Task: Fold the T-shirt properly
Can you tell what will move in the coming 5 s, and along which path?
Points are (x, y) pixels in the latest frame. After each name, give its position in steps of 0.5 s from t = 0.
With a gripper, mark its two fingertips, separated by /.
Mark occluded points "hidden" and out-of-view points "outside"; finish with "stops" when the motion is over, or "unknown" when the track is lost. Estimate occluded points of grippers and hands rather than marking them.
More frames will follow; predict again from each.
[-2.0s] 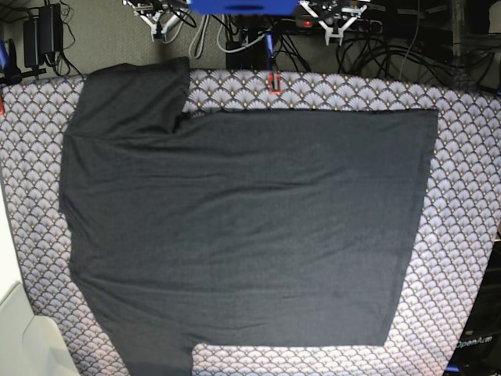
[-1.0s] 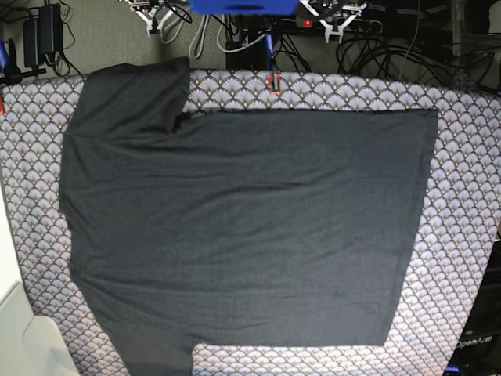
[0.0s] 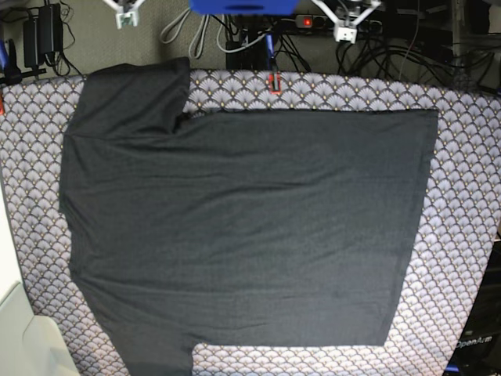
robot's left gripper: (336, 14)/(336, 14) (345, 49)/(345, 48) (346, 51)/(346, 51) (360, 65)/(360, 65) (361, 67)/(360, 67) (361, 67)/(360, 67) (360, 68)/(359, 67) (360, 74)/(360, 74) (360, 74)/(360, 74) (391, 89)/(378, 89) (431, 99)/(420, 102)
robot's right gripper: outside/(139, 0) (100, 44)/(99, 44) (105, 87)/(86, 90) (93, 82)/(74, 86) (97, 74)/(79, 78) (98, 81)/(79, 86) (101, 84)/(82, 89) (104, 85)/(86, 89) (101, 86)/(95, 88) (99, 87)/(97, 87) (96, 93)/(95, 94)

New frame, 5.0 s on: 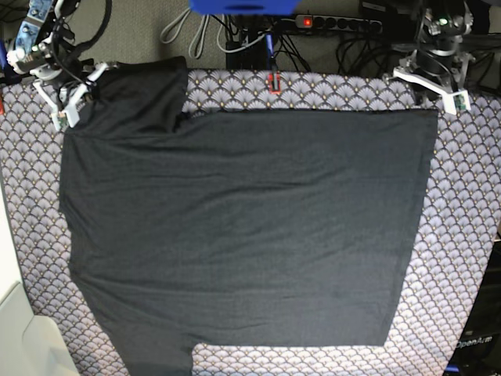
robot's left gripper: (431, 99)/(420, 102) (437, 103)/(426, 107) (441, 108)/(431, 112) (454, 110)/(435, 118) (445, 119)/(427, 128) (443, 122)/(425, 131) (441, 118)/(423, 127) (434, 120)/(433, 121) (425, 119)/(423, 119) (425, 128)/(423, 129) (435, 171)/(434, 171)
robot's right gripper: (96, 93)/(95, 94) (96, 94)/(95, 94) (96, 93)/(95, 93) (96, 93)/(95, 93) (97, 93)/(95, 93) (97, 93)/(95, 93) (97, 93)/(95, 93) (95, 93)/(93, 94) (78, 99)/(76, 100) (70, 121)/(69, 121) (63, 156)/(62, 156)

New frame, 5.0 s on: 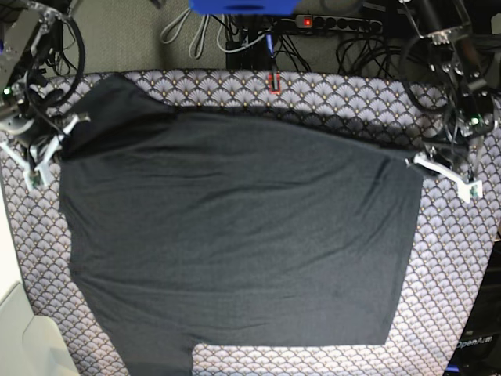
dark grey T-shirt: (229, 227) (229, 243) (230, 258) (230, 260) (232, 265) stops
robot's left gripper: (435, 171)/(434, 171) (433, 190)/(432, 191) (429, 209)/(428, 210) (435, 239)/(433, 239) (432, 237)/(430, 237) (431, 229)/(424, 232) (438, 225)/(417, 234) (444, 186)/(423, 196) (427, 190)/(407, 199) (425, 195)/(404, 203) (422, 193)/(402, 201)
robot's right gripper: (63, 156)/(62, 156) (58, 185)/(57, 185) (61, 225)/(59, 225) (73, 239)/(71, 240) (67, 243)/(66, 244) (75, 238)/(74, 238) (77, 232)/(63, 236) (65, 209)/(51, 212) stops

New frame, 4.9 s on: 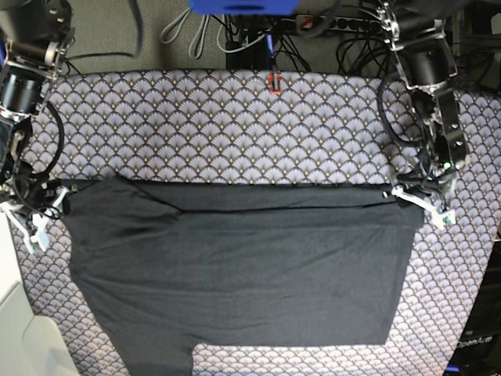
robot's left gripper: (422, 193)/(402, 202) (419, 194)/(409, 198) (415, 196)/(414, 196) (416, 196)/(414, 196) (416, 196)/(414, 196) (416, 196)/(414, 196) (416, 196)/(414, 196) (416, 196)/(414, 197) (416, 195)/(414, 196) (418, 195)/(417, 196) (431, 206)/(430, 207)
robot's right gripper: (68, 208)/(54, 211) (68, 208)/(54, 211) (62, 209)/(49, 212) (55, 209)/(42, 211) (67, 187)/(53, 189) (77, 181)/(63, 183) (78, 186)/(64, 188) (77, 186)/(64, 189) (81, 183)/(67, 185) (72, 183)/(71, 183) (55, 184)/(53, 184)

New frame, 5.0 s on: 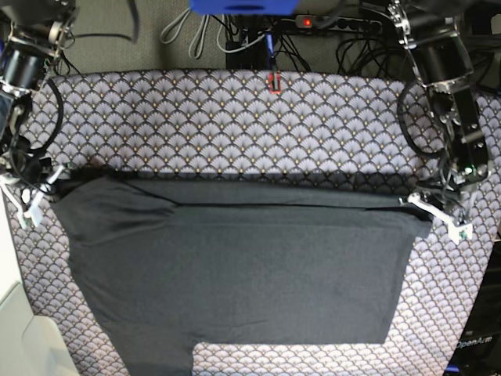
dark grey T-shirt: (230, 264) (231, 245) (233, 221) (236, 203) (234, 216) (234, 216) (233, 213) (235, 206) (237, 199) (238, 193) (238, 191)
robot's left gripper: (431, 207)/(429, 207) (435, 183)/(433, 183) (453, 154)/(451, 154) (463, 132)/(461, 132) (465, 149)/(463, 149) (442, 171)/(441, 172) (446, 176)/(444, 176) (445, 156)/(443, 156) (443, 144)/(442, 144) (441, 124)/(440, 124) (439, 121)/(437, 121)
robot's right gripper: (56, 185)/(55, 186) (53, 163)/(51, 164) (44, 143)/(43, 144) (30, 131)/(28, 132) (25, 150)/(24, 150) (46, 186)/(44, 187) (41, 163)/(39, 164) (45, 135)/(43, 136) (52, 112)/(51, 113) (51, 99)/(49, 100) (53, 93)/(51, 94)

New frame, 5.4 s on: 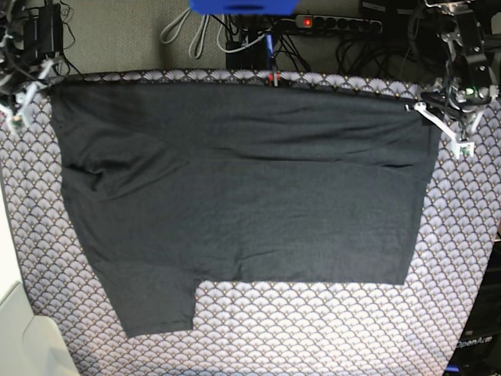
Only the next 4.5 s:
robot's left gripper: (449, 116)/(429, 119) (485, 128)/(466, 135) (490, 149)/(470, 156) (489, 153)/(469, 161) (489, 157)/(469, 165) (483, 152)/(463, 161) (483, 150)/(463, 158) (483, 148)/(462, 156) (482, 143)/(462, 151) (484, 160)/(463, 169)
robot's right gripper: (47, 91)/(31, 98) (13, 118)/outside (40, 218)/(24, 220) (105, 259)/(90, 262) (94, 272)/(78, 271) (83, 262)/(67, 260) (86, 251)/(71, 249) (93, 246)/(78, 244) (99, 241)/(86, 240) (96, 239)/(94, 238)

